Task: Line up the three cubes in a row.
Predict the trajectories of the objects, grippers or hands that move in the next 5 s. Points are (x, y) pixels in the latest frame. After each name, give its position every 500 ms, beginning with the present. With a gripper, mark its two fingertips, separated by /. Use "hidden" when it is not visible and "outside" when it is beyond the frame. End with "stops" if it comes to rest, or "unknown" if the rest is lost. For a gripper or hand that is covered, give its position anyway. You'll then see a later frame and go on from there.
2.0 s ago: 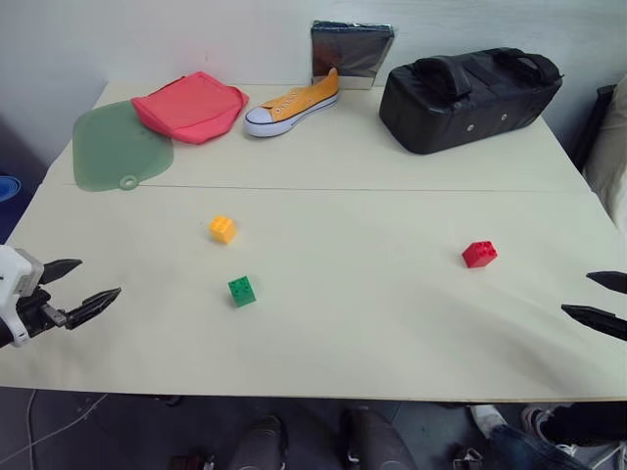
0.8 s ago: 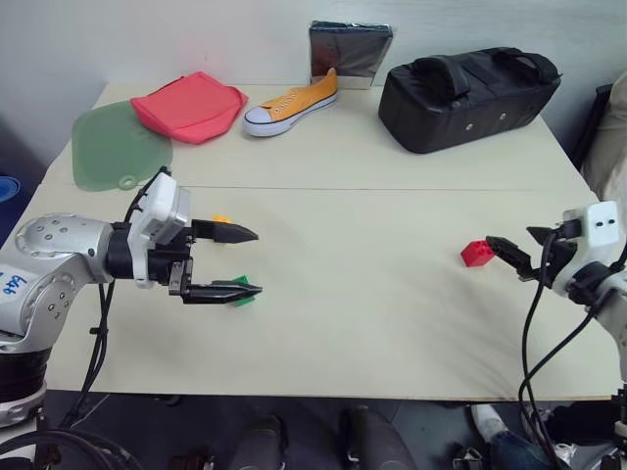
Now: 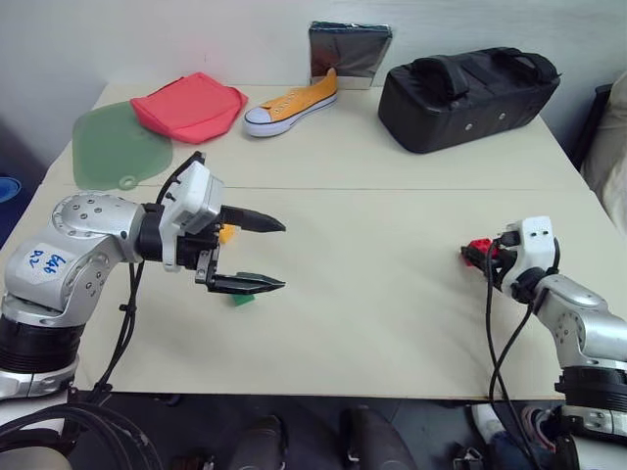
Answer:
red toy brick: (479, 253) (414, 309) (382, 328) (382, 330) (382, 330) (385, 332) stops
green toy brick: (241, 291) (241, 291) (241, 291) (241, 291) (241, 291) (243, 291) (244, 285) (257, 284) (312, 320) (315, 326) (315, 327)
left gripper: (286, 229)/(286, 284) (292, 250)/(283, 307) (291, 268)/(278, 327) (285, 266)/(277, 323) (161, 300)/(181, 339) (201, 279)/(218, 320) (230, 273)/(242, 302) (261, 271)/(268, 295) (317, 307)/(315, 336) (321, 314)/(317, 341) (323, 308)/(319, 358)
right gripper: (484, 242)/(461, 250) (397, 300)/(400, 324) (366, 316)/(368, 340) (379, 294)/(381, 343) (413, 248)/(424, 306) (406, 247)/(416, 305) (401, 242)/(407, 301) (402, 251)/(404, 307) (406, 277)/(409, 335) stops

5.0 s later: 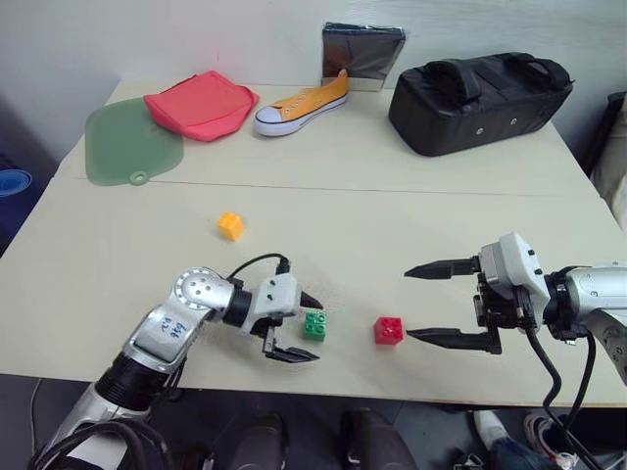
yellow toy brick: (229, 226) (224, 228) (233, 225) (229, 226) (229, 225) (230, 252) (233, 286) (229, 317) (231, 324) (231, 328) (227, 329)
left gripper: (323, 308)/(319, 358) (240, 277)/(253, 318) (157, 301)/(189, 326) (211, 214)/(242, 233) (224, 210)/(255, 224) (236, 243)/(252, 258) (252, 282)/(255, 301) (255, 311)/(250, 337) (255, 309)/(247, 348) (254, 309)/(243, 355) (244, 323)/(238, 346)
right gripper: (404, 274)/(406, 332) (401, 265)/(403, 321) (400, 238)/(401, 293) (391, 240)/(390, 295) (392, 240)/(389, 294) (393, 247)/(391, 302) (393, 257)/(394, 312) (395, 263)/(397, 318) stops

